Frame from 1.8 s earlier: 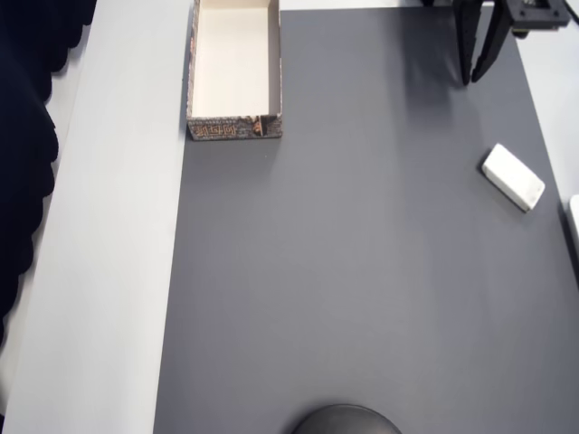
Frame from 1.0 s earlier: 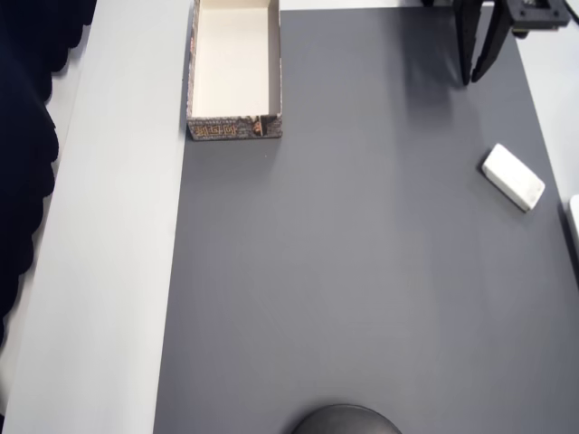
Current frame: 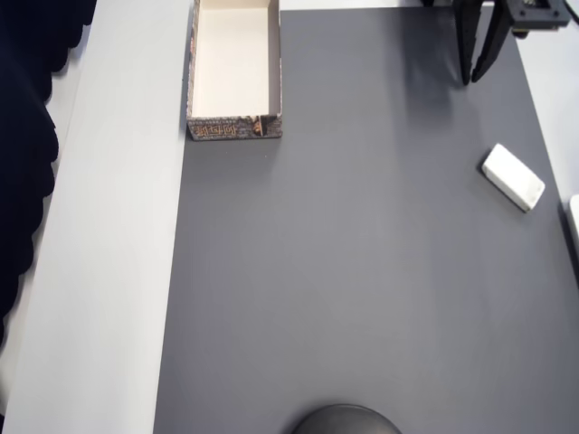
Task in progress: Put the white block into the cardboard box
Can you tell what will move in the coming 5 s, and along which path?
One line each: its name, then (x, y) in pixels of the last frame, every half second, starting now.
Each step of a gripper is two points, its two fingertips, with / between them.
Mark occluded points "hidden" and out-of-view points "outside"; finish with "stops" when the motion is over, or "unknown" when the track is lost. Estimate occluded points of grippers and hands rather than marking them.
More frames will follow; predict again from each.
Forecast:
black gripper: (466, 84)/(474, 81) (466, 84)/(474, 81) (460, 79)/(468, 76) (470, 75)/(478, 72) (485, 74)/(494, 71) (501, 106)/(510, 102) (509, 129)/(518, 126) (518, 153)/(526, 149) stops

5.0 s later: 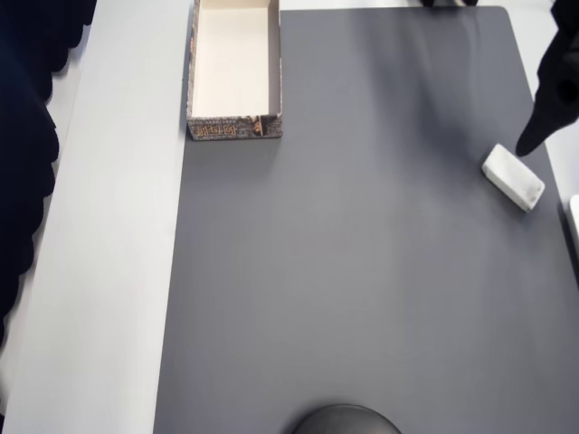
black gripper: (518, 155)/(525, 148) (519, 156)/(530, 142) (519, 157)/(536, 137) (518, 157)/(539, 133) (519, 158)/(541, 131) (518, 163)/(542, 135) (518, 165)/(542, 137) (514, 176)/(538, 146) (503, 192)/(530, 156) (500, 196)/(529, 158) (497, 199)/(527, 161)

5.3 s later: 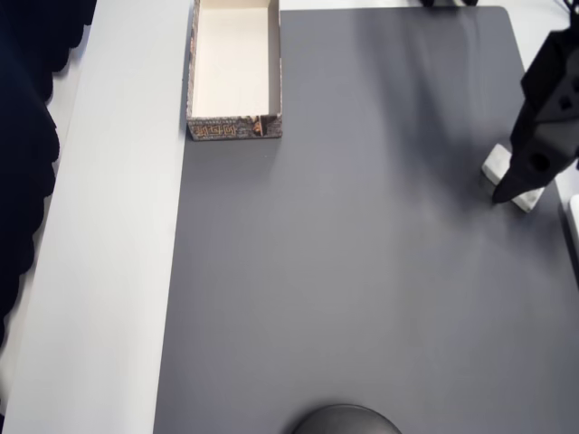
white block: (513, 177) (513, 177) (513, 177) (513, 177) (513, 177) (513, 176) (512, 175) (511, 171) (510, 167) (491, 121) (440, 80)
black gripper: (495, 202)/(527, 163) (499, 207)/(530, 168) (500, 208)/(530, 171) (498, 202)/(525, 170) (499, 198)/(523, 171) (499, 194)/(521, 172) (498, 192)/(520, 170) (497, 187)/(519, 165) (496, 182)/(519, 161) (477, 133)/(502, 113) (422, 85)/(453, 68)

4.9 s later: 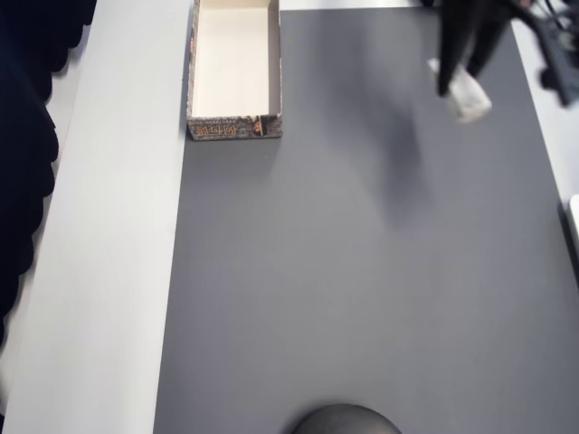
white block: (460, 89) (362, 43) (303, 37) (244, 31) (240, 40) (237, 51) (237, 59) (237, 61) stops
black gripper: (441, 95)/(472, 76) (343, 46)/(377, 36) (286, 38)/(318, 34) (229, 30)/(259, 33) (225, 41)/(255, 42) (224, 53)/(252, 52) (223, 61)/(252, 60) (223, 63)/(253, 61) (220, 66)/(268, 60) (214, 40)/(267, 41) (261, 0)/(299, 3)

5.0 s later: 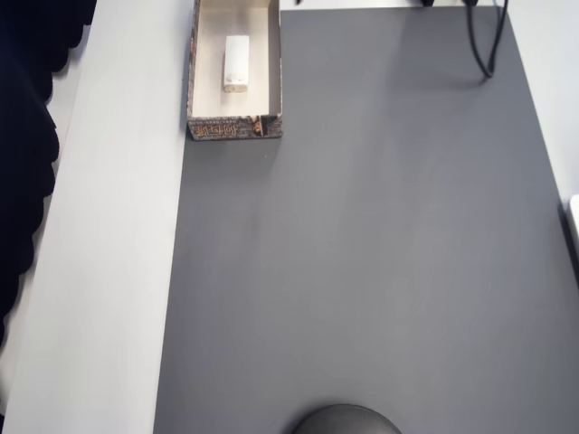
black gripper: (261, 0)/(299, 3) (372, 4)/(388, 5) (460, 22)/(472, 20) (491, 26)/(501, 23) (489, 40)/(498, 36) (480, 55)/(488, 52) (479, 74)/(487, 71) (479, 88)/(487, 84) (476, 88)/(484, 84) stops

